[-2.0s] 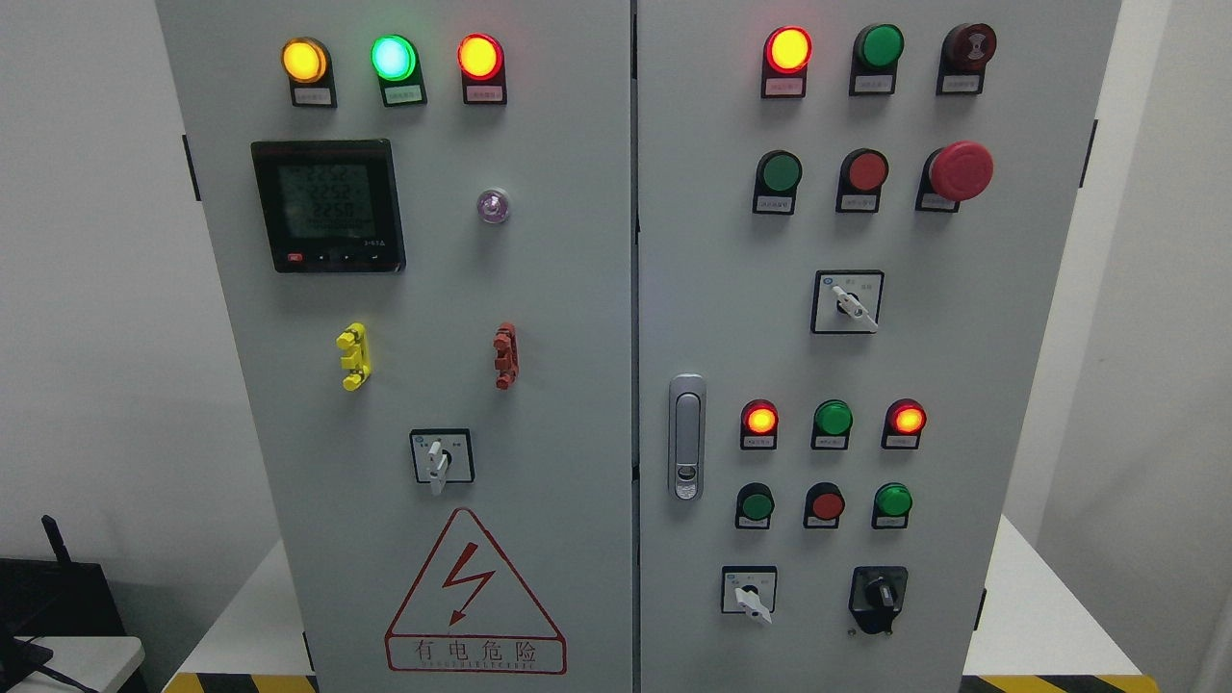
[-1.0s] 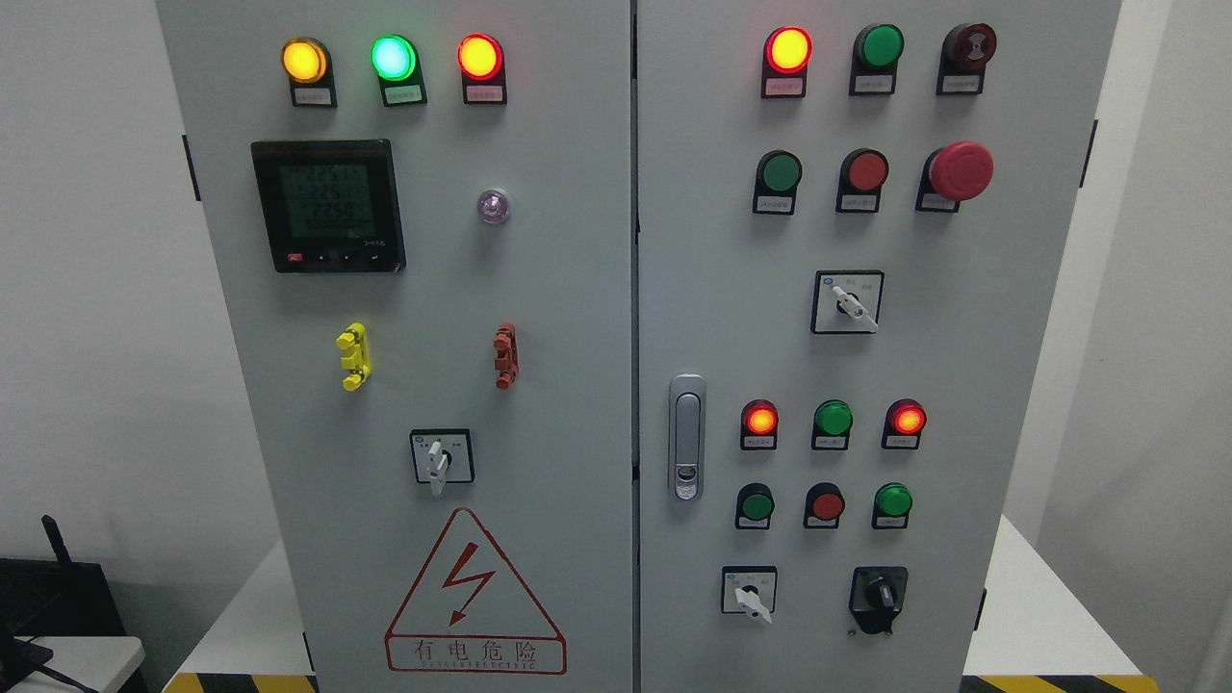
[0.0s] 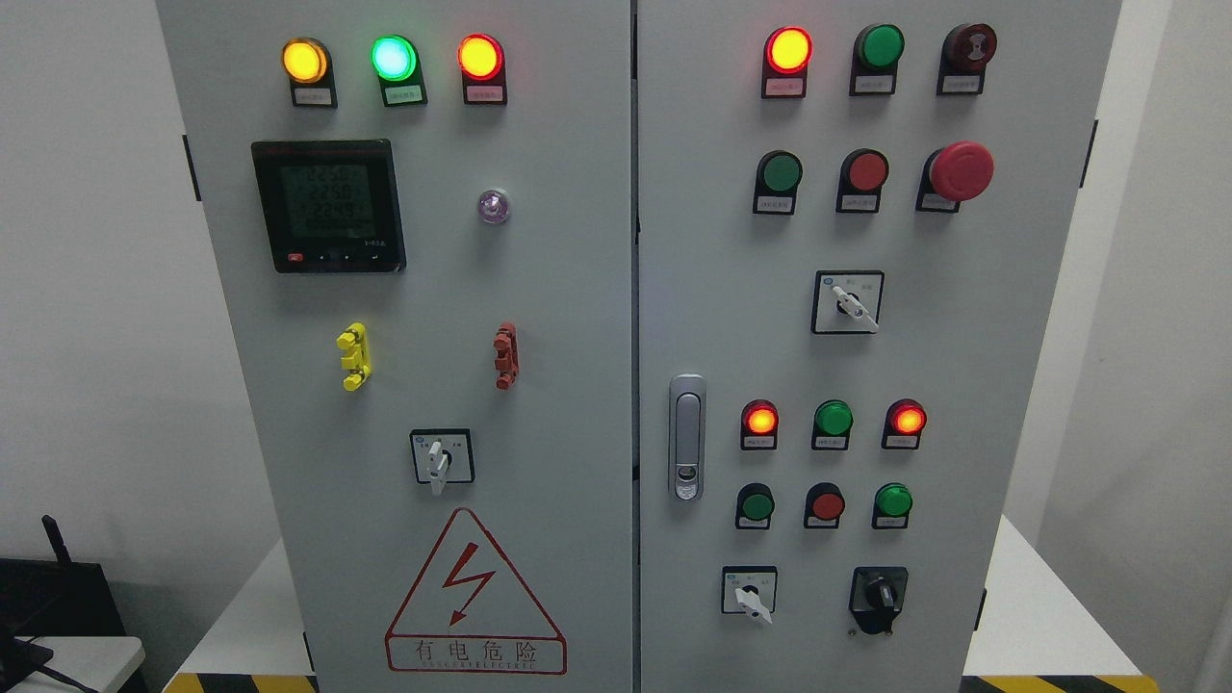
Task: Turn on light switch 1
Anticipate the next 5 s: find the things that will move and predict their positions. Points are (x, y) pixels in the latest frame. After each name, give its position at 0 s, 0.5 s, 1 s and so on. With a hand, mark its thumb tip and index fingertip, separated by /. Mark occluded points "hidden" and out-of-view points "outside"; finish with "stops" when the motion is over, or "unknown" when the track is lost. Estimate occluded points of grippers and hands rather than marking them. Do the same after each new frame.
dark grey robot hand: outside outside outside outside outside outside outside outside (302, 676)/(308, 635) (333, 627)/(333, 608) (381, 576)/(370, 576)

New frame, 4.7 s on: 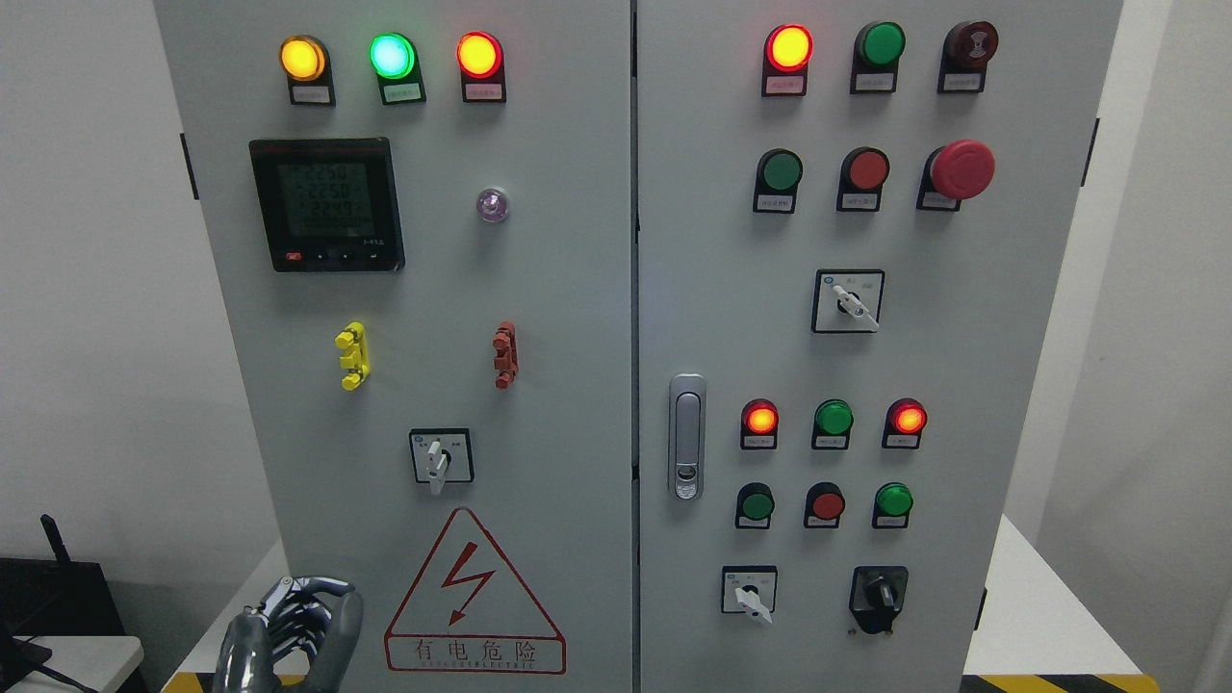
dark grey robot hand: (354, 595)/(350, 589) (398, 563)/(383, 567) (423, 536)/(403, 547) (433, 516)/(416, 533) (442, 505)/(422, 522) (451, 496)/(423, 508) (460, 487)/(424, 493) (457, 478)/(424, 487) (454, 470)/(425, 481) (454, 464)/(427, 478) (453, 460)/(427, 476)

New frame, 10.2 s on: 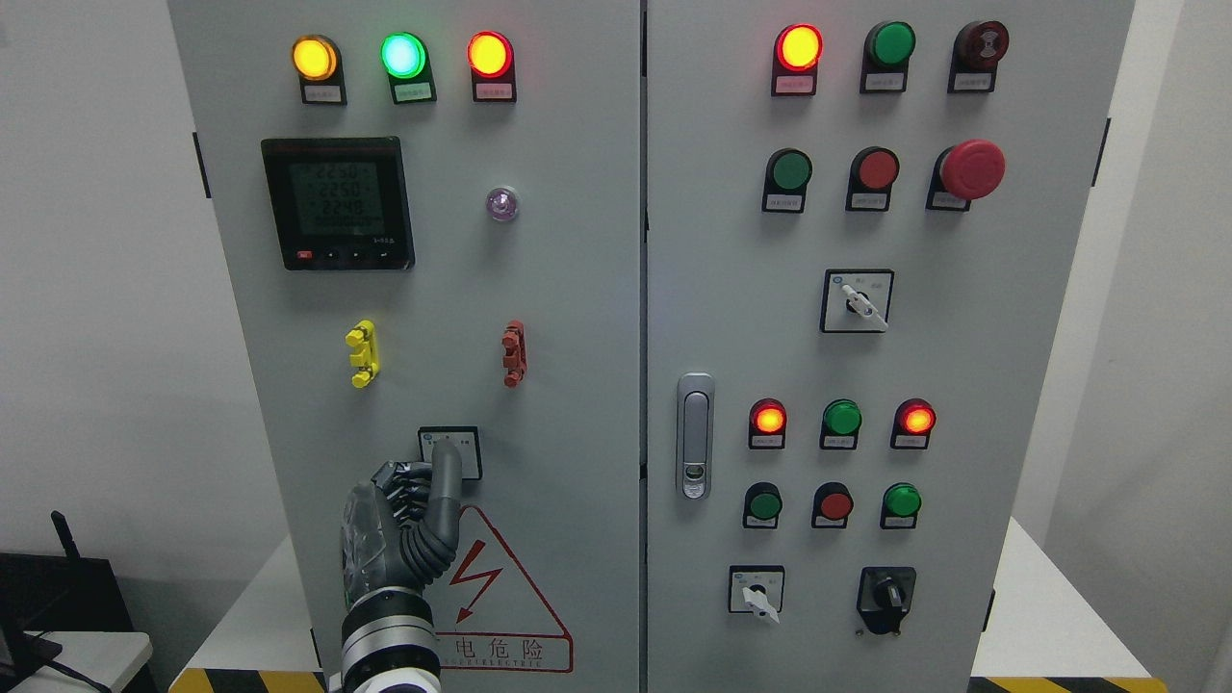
dark grey robot hand: (447, 443)/(433, 470) (447, 444)/(432, 468) (448, 444)/(432, 466) (443, 443)/(429, 466) (437, 441)/(427, 466) (437, 439)/(427, 466) (439, 433)/(426, 466) (442, 434)/(427, 467) (444, 441)/(426, 472) (437, 460)/(422, 490) (437, 502)/(455, 532)

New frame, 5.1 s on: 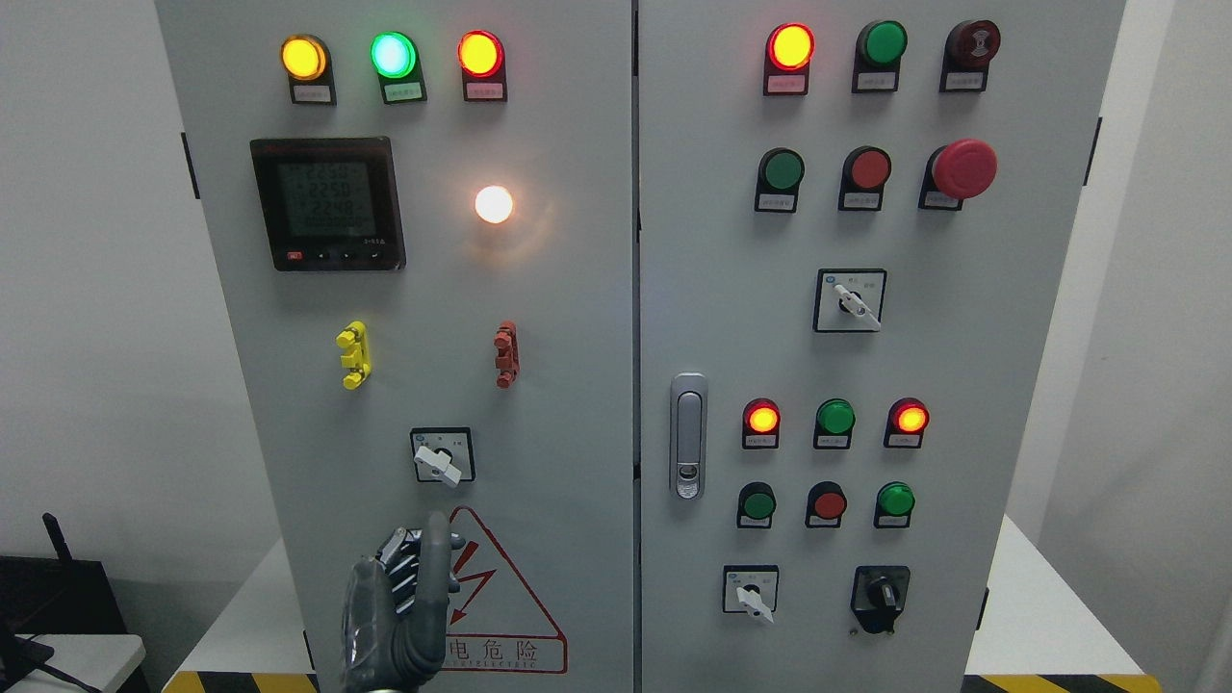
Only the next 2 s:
dark grey robot hand: (437, 512)/(464, 541) (391, 691)/(424, 681) outside outside outside

